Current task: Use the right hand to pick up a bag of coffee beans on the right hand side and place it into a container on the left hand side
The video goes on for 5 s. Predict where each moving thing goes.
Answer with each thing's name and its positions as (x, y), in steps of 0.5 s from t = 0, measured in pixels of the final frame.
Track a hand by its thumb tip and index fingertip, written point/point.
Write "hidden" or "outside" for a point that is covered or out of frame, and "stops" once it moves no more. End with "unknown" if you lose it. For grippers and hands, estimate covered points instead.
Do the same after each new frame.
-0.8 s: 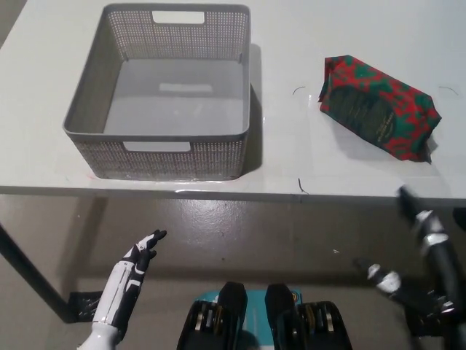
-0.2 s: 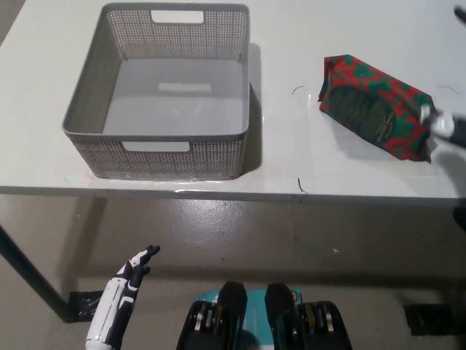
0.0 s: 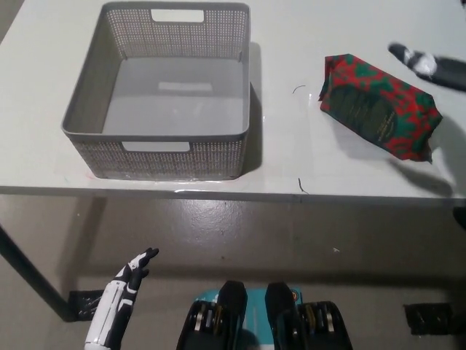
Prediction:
red and green coffee bag: (381, 106) (381, 106) (381, 106) (381, 106) (381, 106) (381, 108) (374, 109) (366, 104) (361, 80) (359, 29) (296, 2)
left hand: (147, 272)/(157, 251) (146, 272)/(156, 251) (145, 268)/(155, 248) (145, 266)/(156, 246) (147, 266)/(157, 246) (149, 267)/(159, 247) (151, 269)/(161, 249) (154, 269)/(164, 249) (154, 266)/(164, 247) (153, 266)/(163, 246) (156, 267)/(167, 248)
right hand: (390, 47)/(460, 0) (378, 39)/(415, 0) (397, 62)/(425, 23) (381, 40)/(412, 6) (363, 50)/(382, 7) (368, 96)/(378, 55) (369, 130)/(376, 91) (371, 121)/(372, 81) (365, 96)/(376, 51) (360, 34)/(376, 16) outside

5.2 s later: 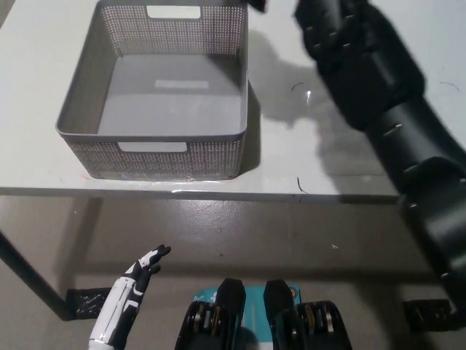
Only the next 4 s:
red and green coffee bag: (253, 1) (173, 44) (159, 114) stops
left hand: (159, 268)/(170, 249) (172, 269)/(186, 251) (178, 273)/(193, 256) (180, 285)/(195, 269) (179, 286)/(194, 269) (174, 280)/(188, 263) (169, 266)/(181, 247) (163, 255)/(174, 236) (159, 253)/(172, 233)
right hand: outside outside (156, 5)/(184, 0) (210, 37)/(259, 0) (297, 119)/(349, 34) (320, 281)/(360, 206) (327, 307)/(362, 248) (329, 296)/(363, 237) (329, 296)/(363, 236)

